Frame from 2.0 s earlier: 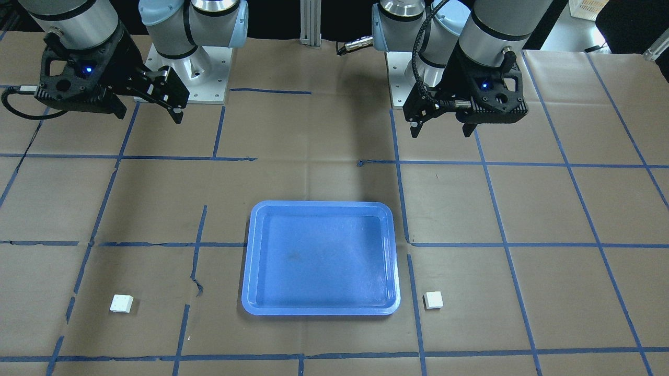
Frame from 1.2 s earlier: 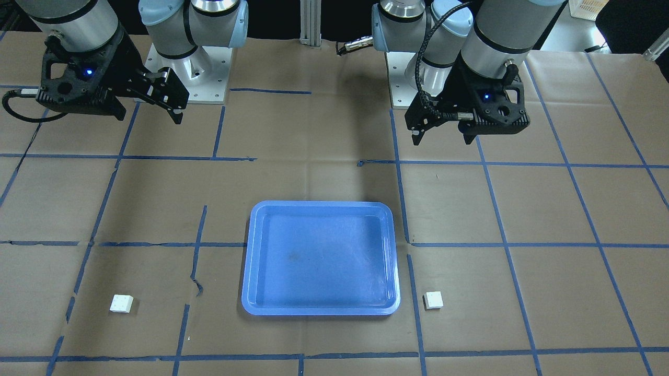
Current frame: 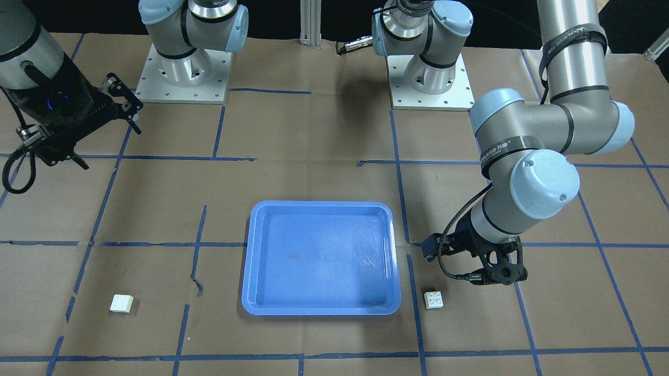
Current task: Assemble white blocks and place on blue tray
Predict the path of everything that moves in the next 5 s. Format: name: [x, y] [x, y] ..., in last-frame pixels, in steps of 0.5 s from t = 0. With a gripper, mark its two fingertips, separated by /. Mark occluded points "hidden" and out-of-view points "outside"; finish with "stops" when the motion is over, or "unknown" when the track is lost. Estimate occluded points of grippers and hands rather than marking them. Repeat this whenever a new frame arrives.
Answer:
white block: [433, 300] [433, 300] [433, 300] hidden hidden hidden hidden [326, 252] stops
robot's left gripper: [470, 253]/[430, 257] [464, 288]/[425, 291] [456, 298]/[421, 301] [444, 299]/[427, 300] [442, 295]/[427, 296] [400, 262]/[384, 259] [354, 249]/[342, 240] [331, 257]/[328, 244] stops
robot's right gripper: [135, 134]/[87, 165] [82, 161]/[48, 206] [44, 201]/[20, 253] [62, 228]/[40, 280] [85, 253]/[70, 301] [113, 263]/[101, 307] [121, 271]/[110, 313] [122, 277]/[111, 318] [121, 283]/[111, 317] [123, 286]/[114, 316] [123, 292]/[117, 311]

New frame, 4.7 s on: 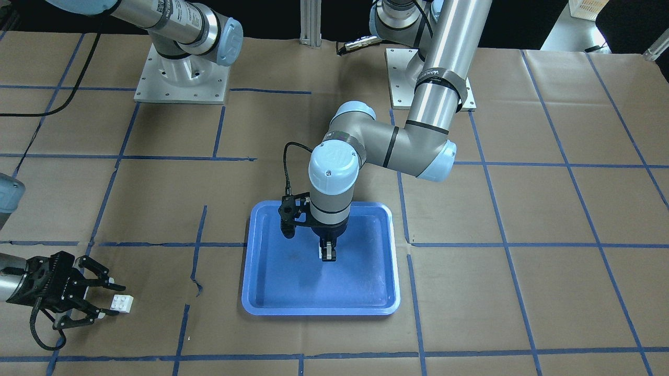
white block: [121, 304] [115, 305] [113, 300] [121, 280] [189, 267] [259, 254] [290, 250] [303, 249] [307, 249] stops
robot's left gripper: [326, 256]/[326, 243] [328, 265]/[326, 236] [345, 249]/[341, 217] [388, 188]/[377, 153] [417, 146]/[392, 110] [449, 137]/[402, 116] [466, 119]/[415, 118] [474, 118]/[422, 118] stops
robot's right gripper: [123, 288]/[116, 314] [121, 295]/[116, 311] [108, 294]/[101, 311] [123, 271]/[116, 288] [191, 248]/[187, 265] [258, 244]/[255, 260] [295, 239]/[293, 253] [307, 242]/[305, 255] stops

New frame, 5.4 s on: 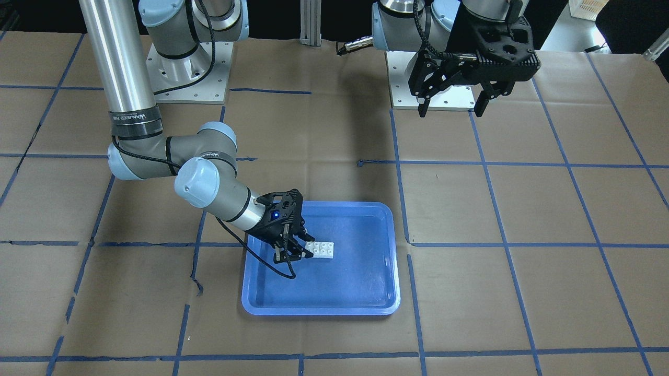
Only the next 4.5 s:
robot's right gripper: [312, 242]/[311, 255] [312, 240]/[311, 256] [313, 239]/[311, 256] [313, 240]/[311, 258] [313, 233]/[305, 265] [301, 232]/[278, 266] [271, 220]/[237, 248] [221, 207]/[176, 226] [185, 168]/[133, 174] [172, 141]/[117, 142]

